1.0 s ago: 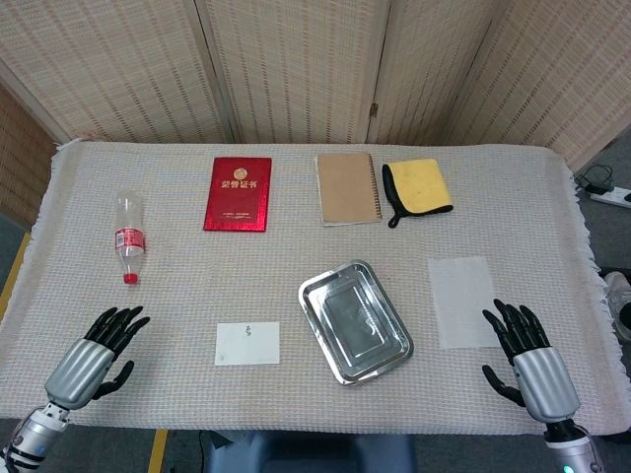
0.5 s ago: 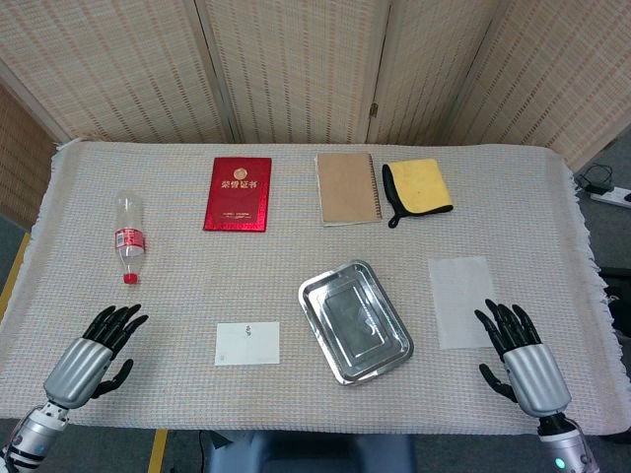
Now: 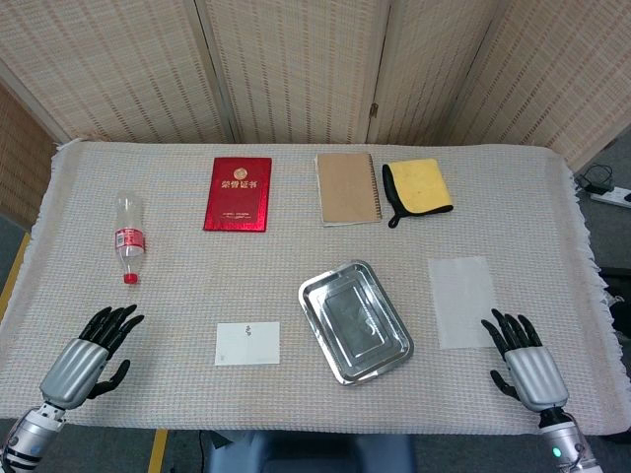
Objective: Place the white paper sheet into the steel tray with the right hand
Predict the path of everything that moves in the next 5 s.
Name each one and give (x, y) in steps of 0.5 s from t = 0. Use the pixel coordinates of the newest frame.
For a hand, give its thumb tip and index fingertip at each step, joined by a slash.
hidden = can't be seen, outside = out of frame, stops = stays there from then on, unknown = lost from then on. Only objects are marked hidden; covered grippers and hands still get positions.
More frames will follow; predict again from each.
white paper sheet: (463, 303) (463, 303) (463, 303) (463, 303) (463, 303) (463, 302) (464, 302) (462, 289) (412, 275) (359, 296) (363, 306)
right robot hand: (492, 371)/(482, 321) (498, 366)/(491, 326) (489, 360)/(482, 325) (484, 354)/(477, 324) (483, 348)/(478, 326) (483, 345)/(481, 332) (484, 336)/(480, 331) (491, 309)/(486, 306) (436, 258)/(430, 254) (389, 254)/(383, 252) (401, 308)/(393, 306)

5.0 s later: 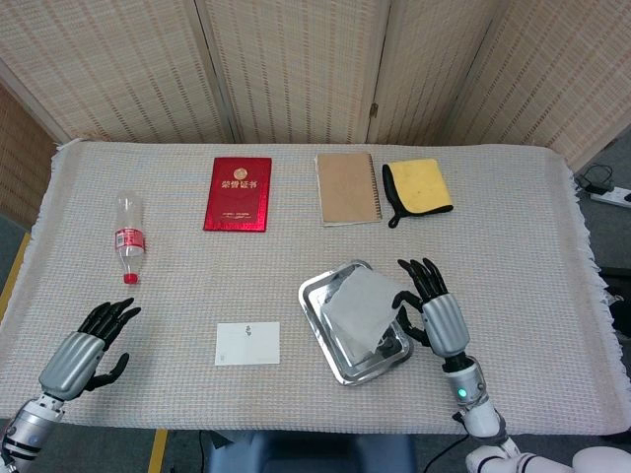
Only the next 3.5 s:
white paper sheet: (363, 306) (365, 328) (363, 321) (356, 319) (354, 320) stops
right robot hand: (401, 308)/(393, 306) (409, 341)/(402, 341) (408, 332)/(401, 333) (392, 352)/(383, 313) (389, 355)/(379, 311) (386, 357)/(374, 312) (391, 358)/(375, 311) (394, 352)/(381, 300)

